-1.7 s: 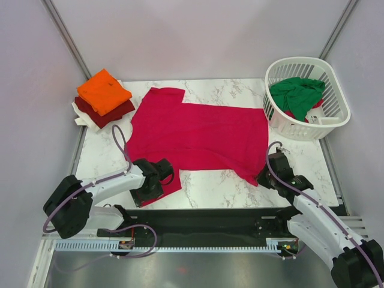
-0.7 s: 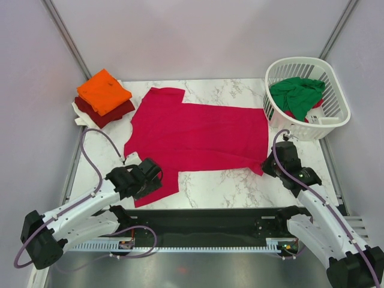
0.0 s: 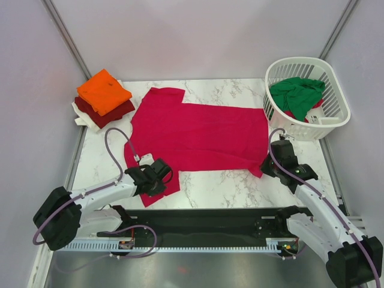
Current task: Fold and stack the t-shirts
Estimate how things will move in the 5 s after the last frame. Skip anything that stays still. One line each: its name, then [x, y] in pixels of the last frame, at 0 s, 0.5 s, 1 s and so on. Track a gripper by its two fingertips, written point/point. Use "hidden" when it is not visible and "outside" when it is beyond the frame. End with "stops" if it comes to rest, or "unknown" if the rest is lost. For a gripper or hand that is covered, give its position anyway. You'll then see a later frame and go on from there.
crimson t-shirt: [192, 139] [193, 142] [194, 148] [194, 151] [194, 152] [194, 152] [194, 152] [193, 146] [194, 138] [195, 135] [196, 134]
robot's left gripper: [161, 190]/[161, 190] [157, 190]/[157, 190] [145, 197]/[145, 197] [143, 196]/[143, 196] [142, 202]/[142, 202] [143, 201]/[143, 201] [143, 199]/[143, 199] [151, 167]/[151, 167] [154, 143]/[154, 143] [152, 128]/[152, 128] [138, 121]/[152, 124]
robot's right gripper: [261, 166]/[261, 166] [257, 171]/[257, 171] [246, 175]/[263, 183] [243, 183]/[262, 189] [245, 187]/[265, 194] [250, 193]/[264, 198] [255, 194]/[257, 194] [254, 166]/[254, 166] [256, 151]/[256, 151] [256, 145]/[259, 146] [250, 130]/[270, 136]

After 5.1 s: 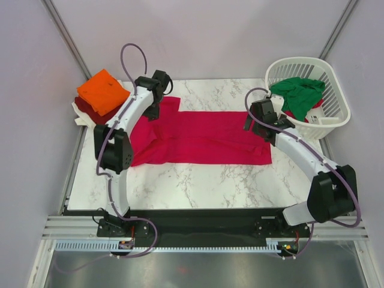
robot's left gripper: [136, 119]/[148, 121] [148, 145]/[159, 147] [150, 142]/[159, 144] [127, 133]/[134, 133] [128, 128]/[137, 128] [141, 143]/[148, 143] [141, 141]/[149, 141] [140, 138]/[148, 138] [144, 133]/[144, 133] [133, 111]/[146, 111] [146, 132]/[152, 132]
robot's right gripper: [250, 127]/[270, 133] [244, 144]/[261, 148] [242, 144]/[259, 147] [242, 146]/[258, 149] [241, 146]/[257, 149] [240, 146]/[257, 149] [239, 146]/[256, 149] [239, 147]/[256, 150] [239, 147]/[255, 150] stops

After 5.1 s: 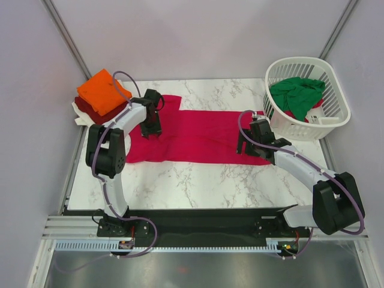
robot's left gripper: [149, 138]/[157, 137] [159, 139]/[168, 137] [159, 138]/[168, 137] [159, 138]/[168, 136] [156, 138]/[165, 136] [155, 138]/[159, 137] [158, 129]/[158, 129] [159, 110]/[172, 107] [139, 129]/[155, 127] [131, 144]/[146, 143] [130, 143]/[145, 142]
robot's right gripper: [237, 150]/[254, 152] [237, 150]/[254, 152] [236, 150]/[253, 152] [235, 152]/[252, 153] [235, 152]/[253, 153] [235, 152]/[253, 154] [235, 153]/[253, 154] [239, 150]/[258, 151] [250, 149]/[263, 152] [252, 153]/[258, 154] [256, 151]/[256, 151]

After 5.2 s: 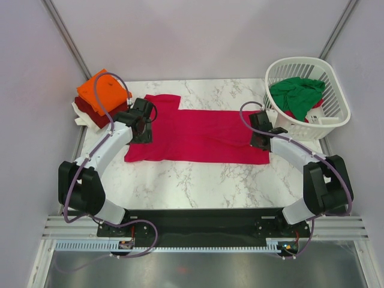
crimson t-shirt: [194, 133] [195, 132] [196, 132] [196, 132] [196, 132] [196, 132] [196, 132] [196, 133] [196, 136] [196, 146] [197, 156]
robot's left gripper: [130, 143]/[145, 142] [131, 144]/[145, 143] [131, 150]/[147, 148] [124, 168]/[140, 159] [126, 167]/[137, 158] [127, 159]/[138, 149] [126, 158]/[136, 149] [130, 153]/[132, 151] [130, 153]/[130, 153] [122, 166]/[128, 160] [114, 161]/[129, 148]
robot's right gripper: [258, 143]/[258, 143] [260, 135]/[276, 141] [254, 129]/[273, 136] [255, 155]/[273, 163] [254, 153]/[270, 162] [254, 152]/[269, 162] [256, 154]/[272, 163] [264, 157]/[266, 158] [267, 159]/[267, 159] [273, 160]/[279, 165] [270, 146]/[287, 158]

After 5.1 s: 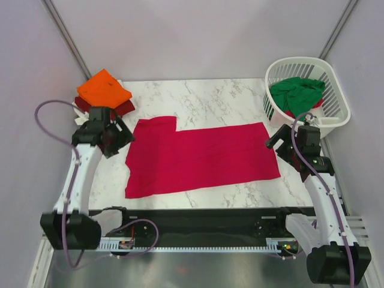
robot's left gripper: [118, 151]/[133, 140] [131, 120]/[145, 112] [135, 123]/[146, 116] [138, 126]/[146, 121] [143, 124]/[143, 124] [133, 117]/[133, 117] [124, 121]/[124, 121] [116, 123]/[116, 123] [118, 125]/[118, 125] [120, 126]/[120, 126] [122, 119]/[122, 119]
robot's right gripper: [266, 142]/[282, 154] [258, 141]/[273, 151] [256, 144]/[271, 154] [255, 144]/[270, 154] [255, 144]/[271, 153] [240, 113]/[258, 119] [239, 112]/[255, 115] [240, 111]/[255, 113] [242, 117]/[252, 118] [251, 121]/[251, 121] [250, 120]/[250, 120]

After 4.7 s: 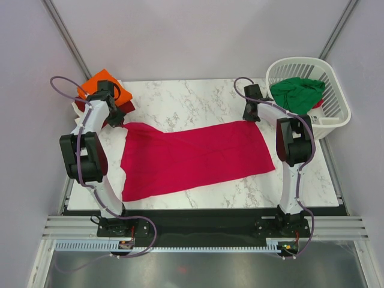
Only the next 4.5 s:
crimson t-shirt: [193, 158] [194, 158] [194, 160] [194, 166] [195, 170] [195, 172] [196, 172] [195, 172] [193, 169] [190, 161]
robot's left gripper: [121, 125]/[121, 125] [123, 120]/[123, 120] [126, 130]/[126, 130] [122, 153]/[122, 153] [125, 166]/[125, 166] [127, 177]/[127, 177] [127, 168]/[139, 162] [125, 167]/[140, 161] [131, 162]/[131, 162] [136, 143]/[136, 143]
robot's right gripper: [251, 120]/[251, 120] [252, 120]/[252, 120] [259, 124]/[259, 124] [264, 136]/[264, 136] [268, 149]/[268, 149] [266, 152]/[279, 160] [261, 149]/[278, 159] [239, 146]/[257, 151] [238, 148]/[256, 153] [233, 151]/[250, 156]

